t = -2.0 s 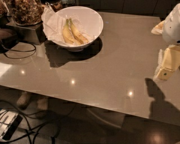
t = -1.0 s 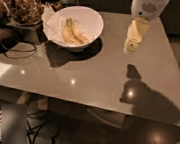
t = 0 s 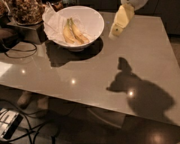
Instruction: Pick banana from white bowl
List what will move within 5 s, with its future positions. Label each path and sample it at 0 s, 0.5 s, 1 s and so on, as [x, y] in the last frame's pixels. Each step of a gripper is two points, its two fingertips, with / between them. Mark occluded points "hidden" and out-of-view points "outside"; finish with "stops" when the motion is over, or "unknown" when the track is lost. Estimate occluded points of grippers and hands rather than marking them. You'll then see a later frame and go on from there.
robot gripper: [112, 39]/[122, 7] [102, 33]/[111, 3] [97, 30]/[106, 1] [92, 30]/[100, 2] [89, 29]/[97, 4] [88, 27]/[96, 6] [85, 25]/[94, 8] [80, 27]/[90, 14] [77, 29]/[87, 19] [77, 32]/[85, 24] [77, 35]/[85, 27]

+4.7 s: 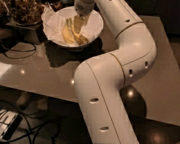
robot gripper: [77, 33]/[85, 25] [77, 36]/[85, 29] [78, 39]/[86, 32] [77, 39]/[86, 32] [76, 39]/[85, 33] [76, 39]/[84, 31] [75, 38]/[83, 31] [75, 38]/[83, 31] [76, 39]/[84, 31] [76, 39]/[84, 32] [77, 39]/[85, 33]

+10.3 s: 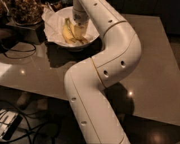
robot gripper: [77, 38]/[84, 35] [77, 33]/[80, 32] [77, 20]/[78, 21] [76, 13]/[78, 13] [75, 13]/[77, 14] [71, 19]/[80, 6] [69, 22]/[79, 0] [67, 22]/[79, 0] [65, 20]/[79, 0] [63, 19]/[78, 0] [63, 21]/[80, 1]

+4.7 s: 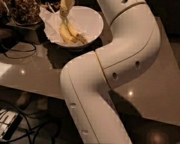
robot gripper: [62, 19]/[78, 0] [64, 23]/[81, 1] [65, 25]/[82, 5] [67, 27]/[82, 10] [66, 28]/[81, 12] [62, 29]/[79, 13] [57, 30]/[79, 10] [59, 34]/[79, 17] [62, 37]/[76, 25] [63, 39]/[75, 30] [63, 40]/[73, 33]

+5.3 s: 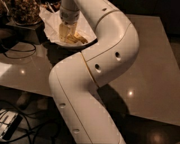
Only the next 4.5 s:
robot gripper: [62, 41]/[72, 35] [64, 42]/[73, 36] [66, 42]/[73, 37] [66, 42]/[74, 37] [66, 42]/[74, 36] [65, 42]/[74, 36] [64, 42]/[73, 37] [65, 42]/[73, 37] stops

